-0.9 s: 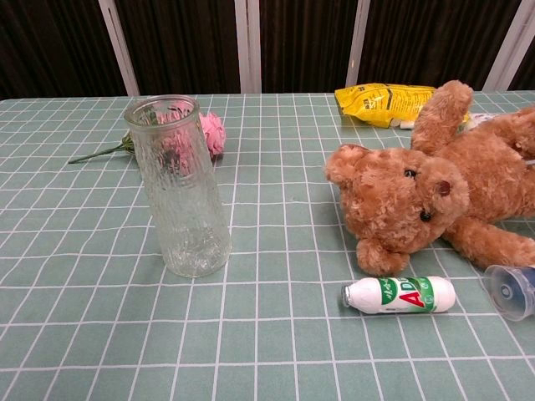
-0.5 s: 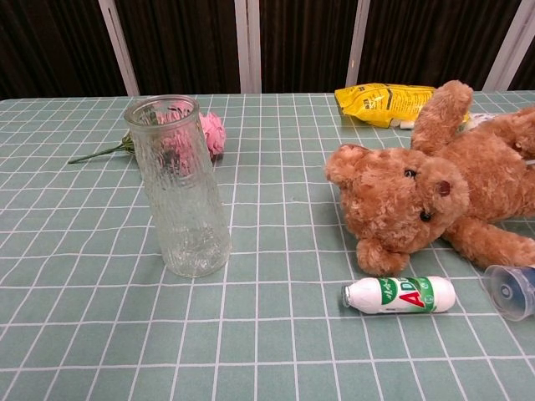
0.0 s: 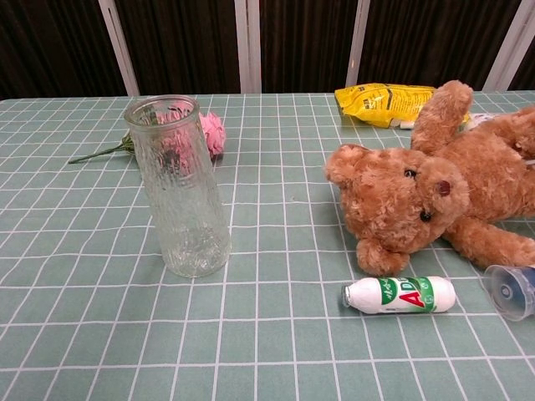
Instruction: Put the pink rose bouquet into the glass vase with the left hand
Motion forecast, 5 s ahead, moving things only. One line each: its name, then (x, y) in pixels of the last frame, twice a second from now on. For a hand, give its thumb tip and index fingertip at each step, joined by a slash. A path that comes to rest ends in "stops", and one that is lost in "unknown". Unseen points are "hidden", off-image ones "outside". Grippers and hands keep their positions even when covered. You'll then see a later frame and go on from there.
pink rose bouquet: (166, 140) (166, 140) (166, 140) (166, 140) (166, 140) (167, 141) (162, 144) (144, 72) (94, 22) (103, 8) (143, 11)
left robot hand: outside outside outside (89, 160)/(110, 96) (139, 162)/(159, 100) (167, 165)/(183, 115) (167, 159)/(174, 128) (143, 85)/(148, 45) outside outside outside

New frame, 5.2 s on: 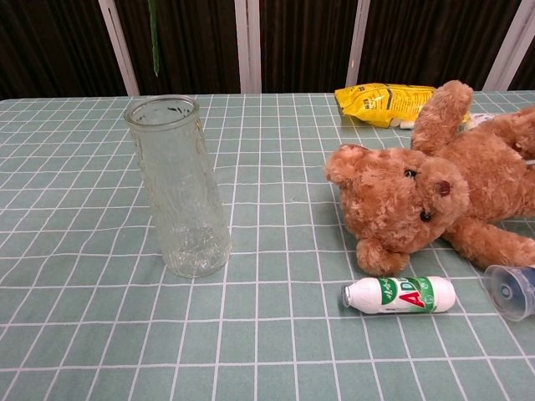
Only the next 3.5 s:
pink rose bouquet: (153, 13) (161, 18) (173, 31) (167, 57) (159, 60) stops
left robot hand: outside outside (174, 3)/(170, 3) (171, 53)/(155, 54) (124, 55)/(125, 71) (46, 7)/(87, 65) outside outside

